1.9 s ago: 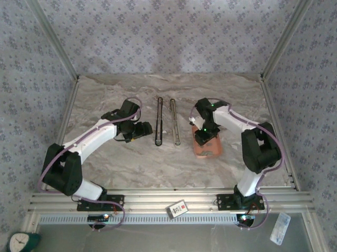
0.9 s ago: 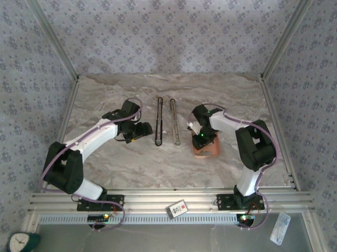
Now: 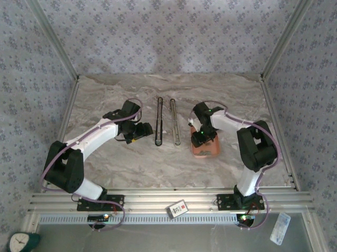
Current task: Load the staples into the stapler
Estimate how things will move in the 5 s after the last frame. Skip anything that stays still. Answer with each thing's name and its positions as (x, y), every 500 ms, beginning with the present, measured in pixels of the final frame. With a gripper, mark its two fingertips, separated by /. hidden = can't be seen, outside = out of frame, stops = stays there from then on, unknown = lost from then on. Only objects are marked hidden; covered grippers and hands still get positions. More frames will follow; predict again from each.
strip of staples: hidden hidden hidden hidden hidden hidden hidden hidden (179, 126) (172, 126) (170, 126)
robot's left gripper: (137, 139)/(150, 134) (137, 139)/(150, 134) (137, 139)/(150, 134) (137, 139)/(150, 134) (137, 139)/(150, 134) (138, 139)/(151, 133) (138, 138)/(150, 132) (143, 118)/(154, 121) (158, 115)/(163, 130) (168, 117)/(170, 132) (171, 119)/(172, 131)
robot's right gripper: (197, 145)/(204, 141) (198, 144)/(203, 141) (200, 141)/(203, 139) (198, 138)/(204, 138) (196, 141)/(203, 141) (198, 141)/(202, 142) (199, 141)/(202, 141) (191, 127)/(193, 127) (179, 124)/(180, 124) (174, 126)/(175, 126) (172, 127)/(172, 126)

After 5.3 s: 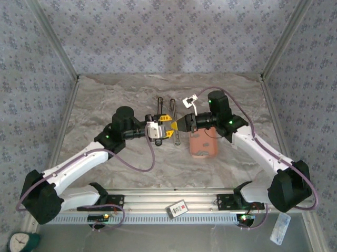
strip of staples: (169, 126) (169, 126) (171, 124) hidden hidden hidden (145, 163) (146, 162) hidden hidden hidden
robot's left gripper: (172, 120)/(173, 130) (173, 121)/(174, 129) (172, 121)/(173, 127) (159, 124)/(162, 128) (148, 152)/(152, 152) (143, 164)/(147, 165) (141, 162)/(151, 164) (122, 141)/(138, 137) (110, 141)/(123, 131) (113, 142)/(124, 131) (114, 142)/(124, 131)
robot's right gripper: (171, 126)/(172, 126) (171, 126)/(171, 126) (171, 126)/(173, 125) (185, 123)/(189, 124) (189, 135)/(194, 135) (191, 137)/(197, 137) (188, 140)/(193, 140) (172, 149)/(178, 145) (146, 160)/(151, 153) (145, 165)/(150, 158) (145, 164)/(149, 159)

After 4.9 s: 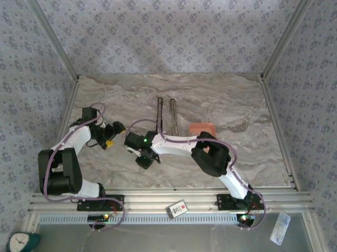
robot's left gripper: (114, 142)/(124, 131) (114, 143)/(124, 131) (113, 144)/(124, 132) (116, 144)/(127, 133) (117, 143)/(127, 132) (117, 143)/(127, 132) (117, 143)/(127, 132) (121, 136)/(131, 127) (127, 118)/(138, 115) (131, 115)/(142, 114) (131, 115)/(142, 114)
robot's right gripper: (145, 164)/(149, 158) (147, 162)/(150, 158) (157, 160)/(159, 158) (174, 160)/(177, 159) (173, 159)/(178, 158) (172, 158)/(177, 157) (173, 159)/(177, 158) (174, 154)/(177, 154) (178, 140)/(180, 140) (179, 135)/(181, 135) (177, 136)/(179, 136)

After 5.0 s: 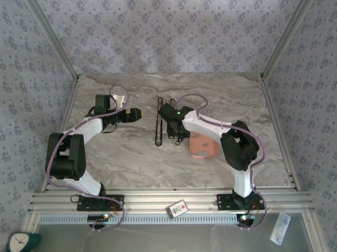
robot's right gripper: (177, 136)/(179, 136) (177, 135)/(180, 135) (177, 136)/(179, 136) (175, 136)/(177, 135) (175, 137)/(177, 137) (175, 137)/(177, 137) (175, 138)/(177, 138) (175, 139)/(177, 138) (176, 135)/(178, 135) (176, 136)/(178, 136) (185, 152)/(187, 152)

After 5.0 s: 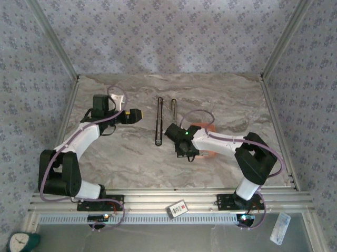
robot's left gripper: (130, 115)/(142, 114) (128, 117)/(141, 116) (120, 124)/(135, 122) (118, 123)/(133, 123) (118, 125)/(134, 126) (118, 125)/(134, 125) (119, 125)/(134, 125) (119, 125)/(134, 125) (119, 125)/(134, 125) (121, 114)/(136, 116) (123, 116)/(138, 118)
robot's right gripper: (185, 152)/(187, 152) (194, 150)/(196, 150) (187, 156)/(189, 156) (183, 160)/(187, 159) (183, 158)/(189, 158) (183, 160)/(188, 160) (183, 160)/(187, 160) (183, 161)/(187, 160) (184, 159)/(186, 159) (178, 140)/(180, 140) (177, 137)/(179, 137)

